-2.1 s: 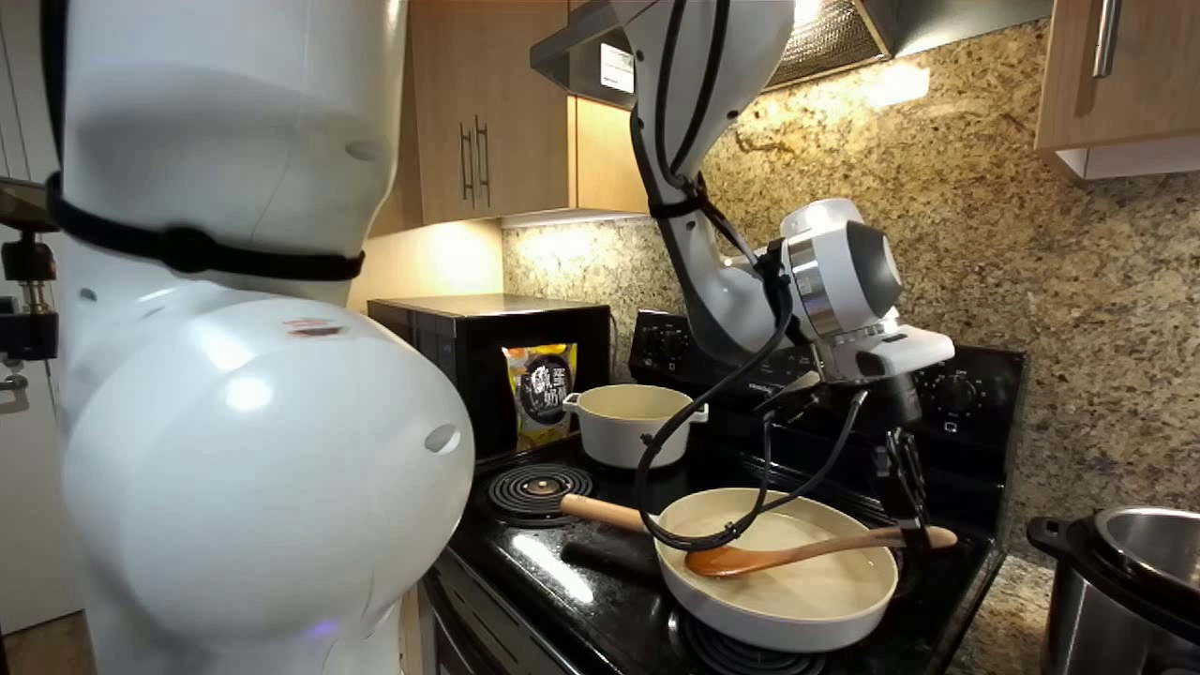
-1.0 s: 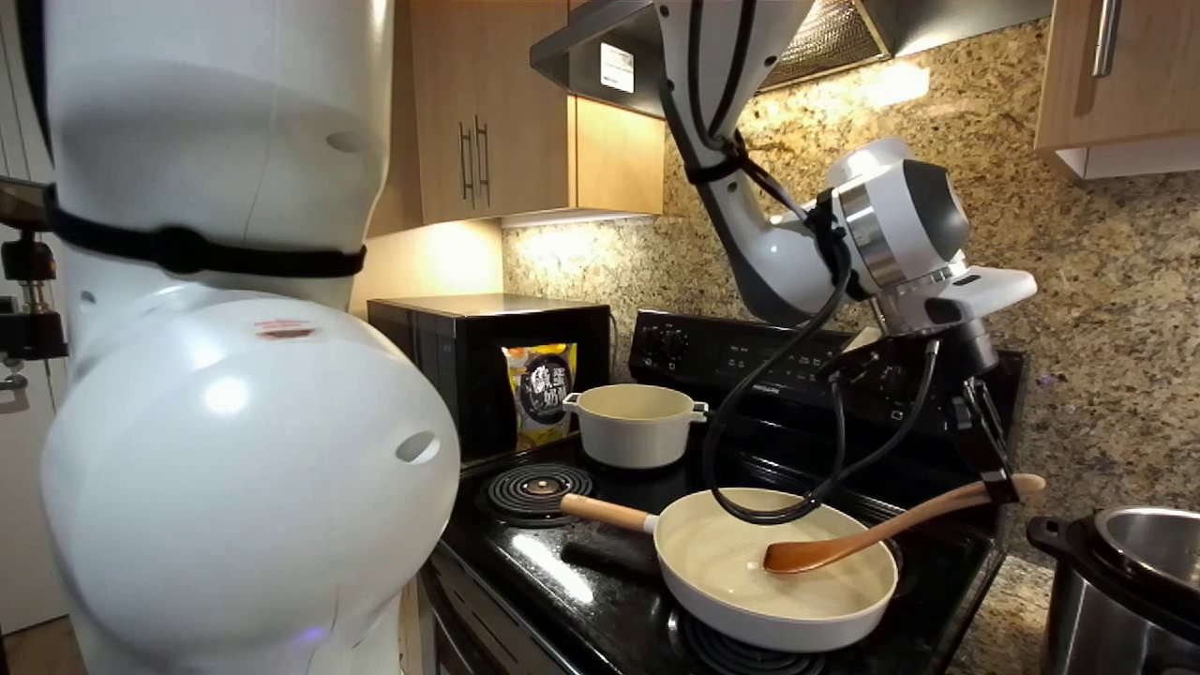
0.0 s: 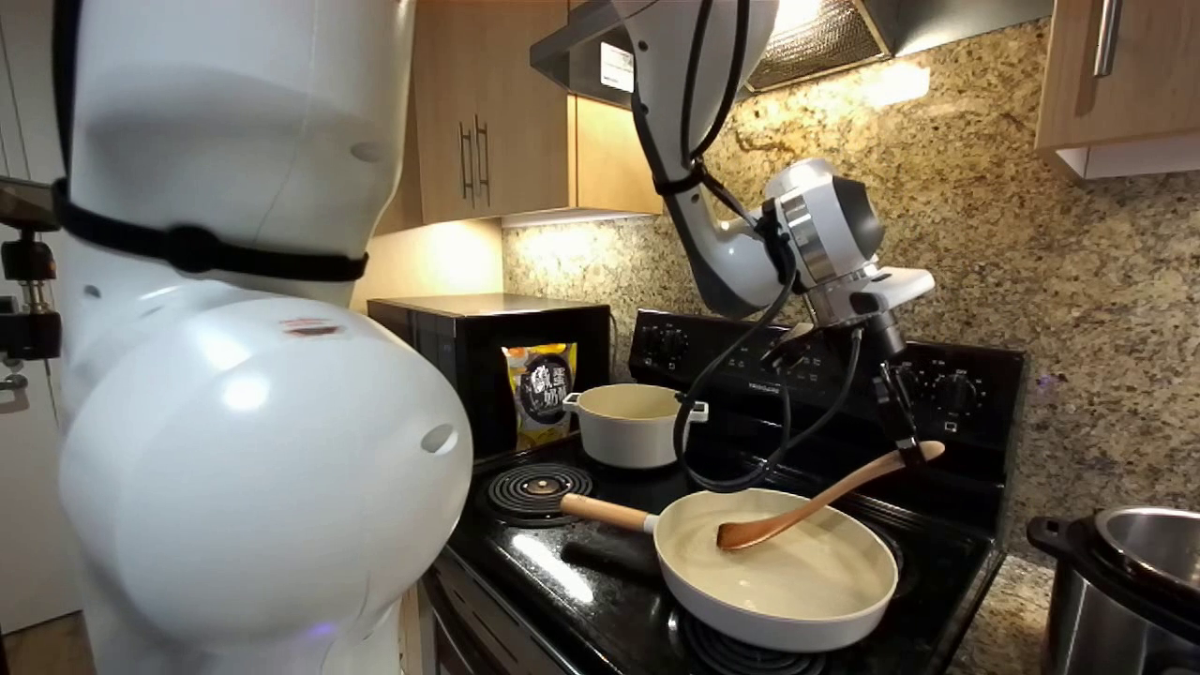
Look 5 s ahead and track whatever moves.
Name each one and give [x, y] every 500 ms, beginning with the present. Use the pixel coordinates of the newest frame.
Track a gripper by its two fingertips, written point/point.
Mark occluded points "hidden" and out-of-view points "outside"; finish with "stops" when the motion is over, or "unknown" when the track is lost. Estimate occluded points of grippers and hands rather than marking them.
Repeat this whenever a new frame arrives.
wooden spatula: [819, 502] [805, 522] [799, 539] [847, 543] [894, 547] [917, 531] [892, 507] [853, 513] [846, 532] [840, 552] [844, 570]
gripper: [918, 464]/[917, 456] [902, 482]/[901, 474] [908, 525]/[907, 515] [961, 555]/[961, 543] [1036, 552]/[1035, 539] [1045, 498]/[1043, 487] [1006, 468]/[1004, 458] [955, 475]/[953, 466] [921, 485]/[920, 477] [912, 536]/[911, 527] [973, 572]/[973, 560]

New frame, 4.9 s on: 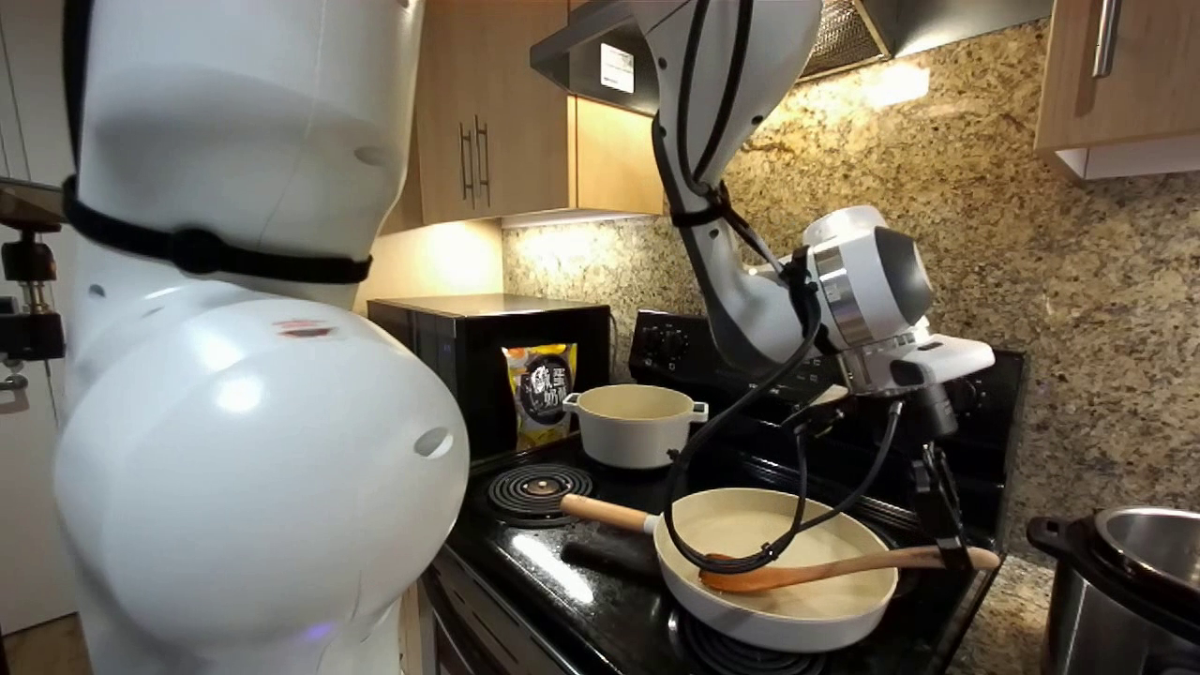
wooden spatula: [834, 568] [899, 577] [922, 554] [921, 523] [884, 505] [847, 509] [819, 516] [823, 536] [831, 557] [874, 562] [894, 535]
gripper: [961, 569]/[960, 558] [1039, 580]/[1039, 567] [1063, 538]/[1062, 525] [1044, 491]/[1043, 481] [991, 467]/[990, 459] [953, 477]/[951, 469] [927, 493]/[927, 486] [912, 534]/[913, 526] [949, 556]/[952, 547] [1008, 558]/[1010, 548] [1037, 525]/[1038, 515]

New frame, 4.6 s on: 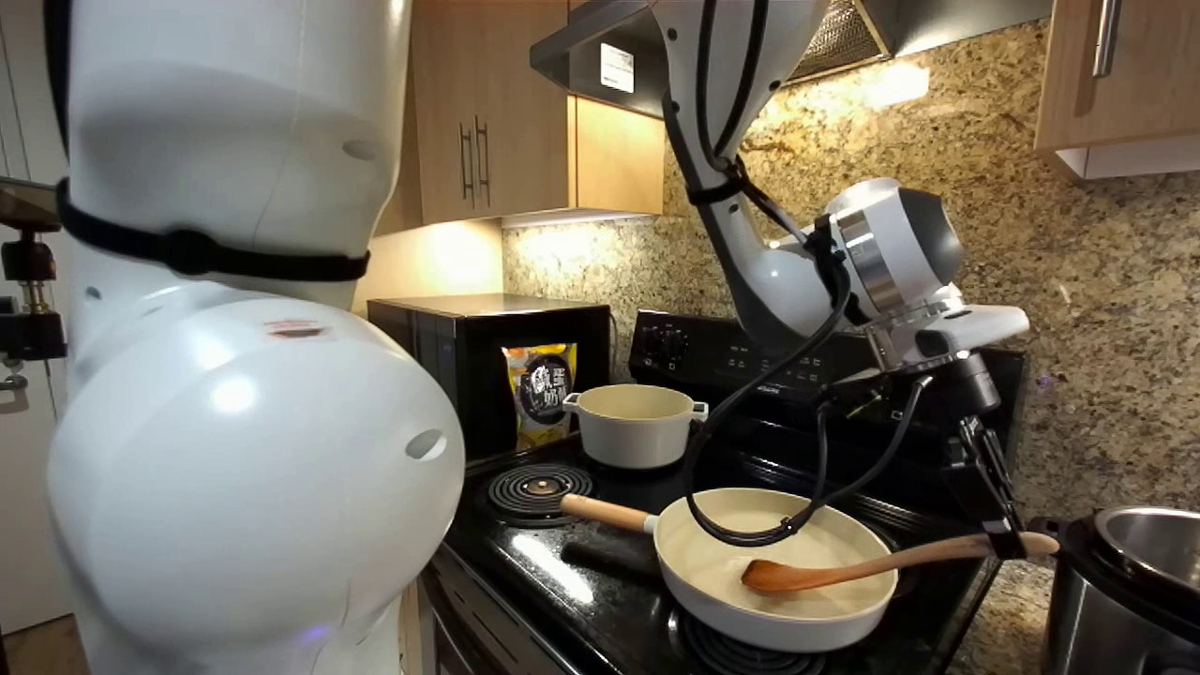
wooden spatula: [883, 562] [897, 529] [890, 507] [852, 504] [819, 506] [800, 522] [802, 542] [834, 555] [875, 549] [915, 540] [922, 519]
gripper: [1015, 557]/[1017, 546] [1038, 513]/[1039, 503] [1010, 472]/[1011, 463] [960, 466]/[960, 459] [921, 476]/[921, 469] [902, 501]/[902, 494] [906, 539]/[909, 531] [951, 551]/[955, 542] [1008, 565]/[1011, 555] [1050, 530]/[1051, 521] [1057, 494]/[1057, 486]

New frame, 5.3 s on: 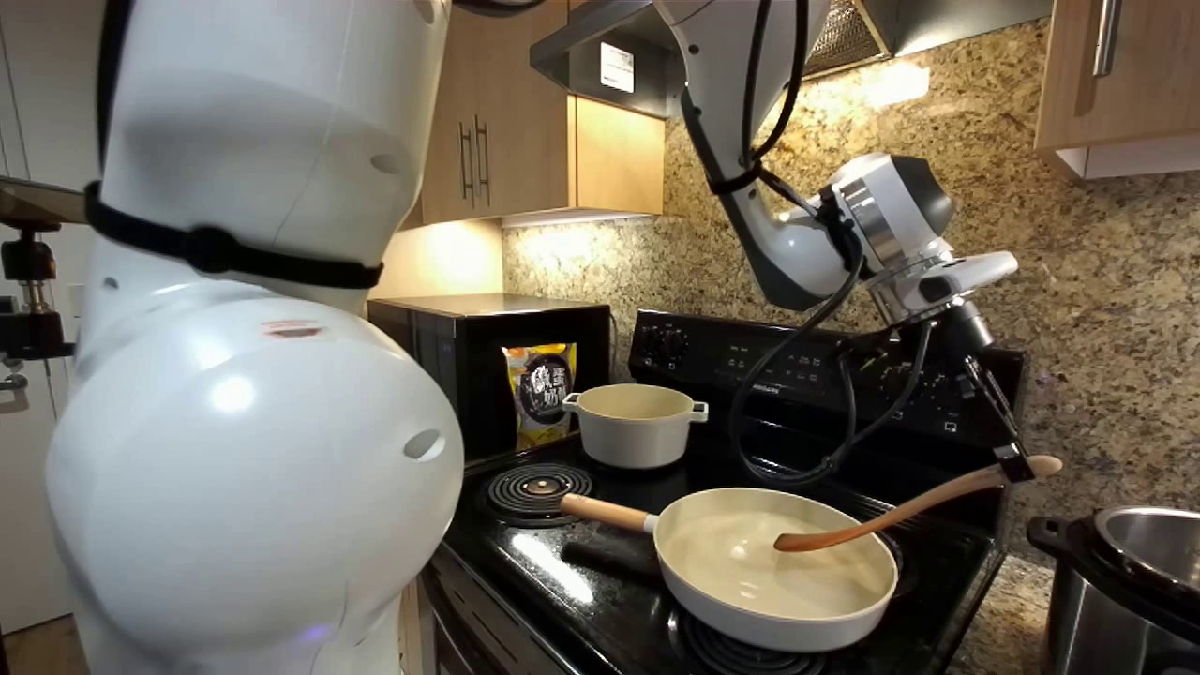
wooden spatula: [909, 508] [864, 508] [810, 510] [797, 536] [832, 564] [892, 559] [952, 553] [944, 518] [900, 502] [845, 507] [796, 514]
gripper: [1027, 479]/[1027, 473] [971, 475]/[970, 469] [913, 483]/[912, 478] [908, 530]/[908, 525] [955, 567]/[956, 561] [1041, 577]/[1042, 570] [1092, 534]/[1092, 529] [1069, 483]/[1069, 480] [1004, 464]/[1004, 462] [935, 473]/[935, 471] [895, 491]/[895, 489]

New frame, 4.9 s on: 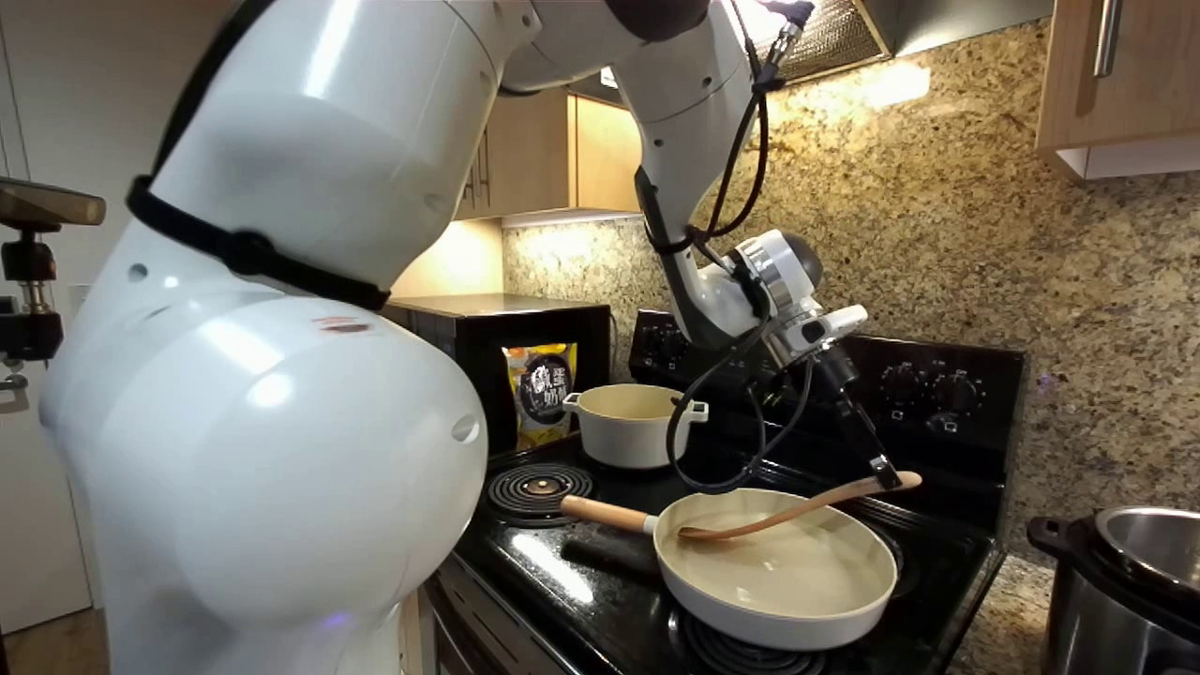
wooden spatula: [797, 510] [793, 536] [791, 559] [800, 566] stops
gripper: [896, 486]/[895, 484] [900, 537]/[901, 533] [903, 582]/[905, 575] [926, 595]/[928, 585] [936, 564]/[936, 540] [904, 528]/[897, 490] [861, 529]/[836, 482] [846, 471]/[796, 440] [925, 340]/[834, 333] [889, 335]/[794, 328] [845, 355]/[757, 347]

